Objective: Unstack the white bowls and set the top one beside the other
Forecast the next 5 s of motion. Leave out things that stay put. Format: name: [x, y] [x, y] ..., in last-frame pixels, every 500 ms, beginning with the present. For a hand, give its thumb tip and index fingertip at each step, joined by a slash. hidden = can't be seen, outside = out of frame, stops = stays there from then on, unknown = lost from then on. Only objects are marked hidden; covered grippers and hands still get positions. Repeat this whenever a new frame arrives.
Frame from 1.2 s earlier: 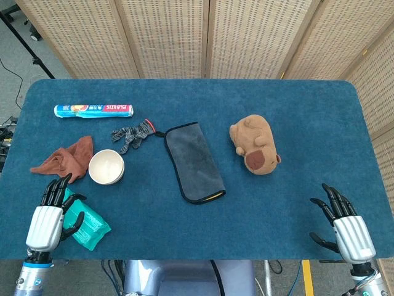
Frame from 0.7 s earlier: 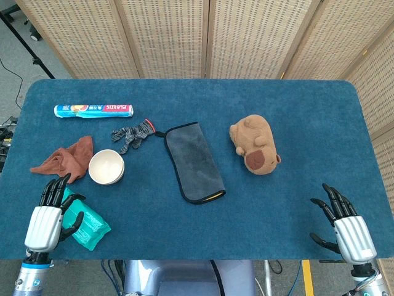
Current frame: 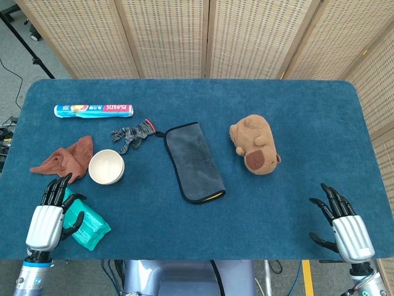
left robot hand: [83, 213]/[86, 198] [85, 196]/[89, 183] [89, 189]/[93, 175] [95, 186]/[100, 173] [99, 187]/[105, 175] [99, 187]/[104, 175] [97, 185]/[102, 174] [96, 184]/[102, 173] stops
right robot hand: [310, 234]/[310, 199] [309, 234]/[308, 199] [310, 233]/[310, 199] [312, 232]/[313, 198] [314, 231]/[316, 197] stops

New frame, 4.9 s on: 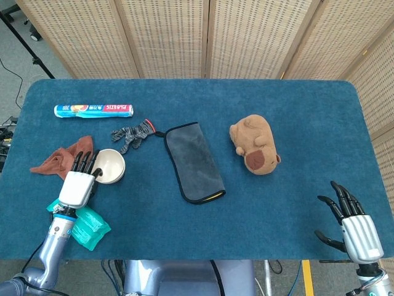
white bowl: [108, 166] [108, 166] [109, 164] [108, 160] [113, 152] [128, 149] [144, 156] [154, 167] [159, 175] [159, 181] [153, 181]
left robot hand: [98, 182]/[102, 174] [98, 181]/[100, 177] [97, 179]/[99, 175] [96, 175]/[98, 171] [99, 167]/[101, 164] [114, 164]/[116, 160] [130, 171]/[132, 167] [140, 181]/[143, 177] [145, 188]/[147, 184] [145, 192]/[148, 188] [140, 191]/[145, 185]
right robot hand: [315, 231]/[318, 197] [315, 231]/[318, 197] [315, 231]/[318, 197] [316, 231]/[319, 197] [317, 231]/[320, 196] [319, 230]/[322, 195] [319, 229]/[323, 195] [320, 229]/[324, 195] stops

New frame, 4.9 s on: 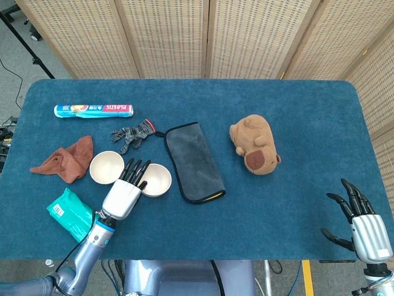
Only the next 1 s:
left robot hand: [141, 191]/[145, 186] [137, 194]/[145, 181] [124, 186]/[130, 166]

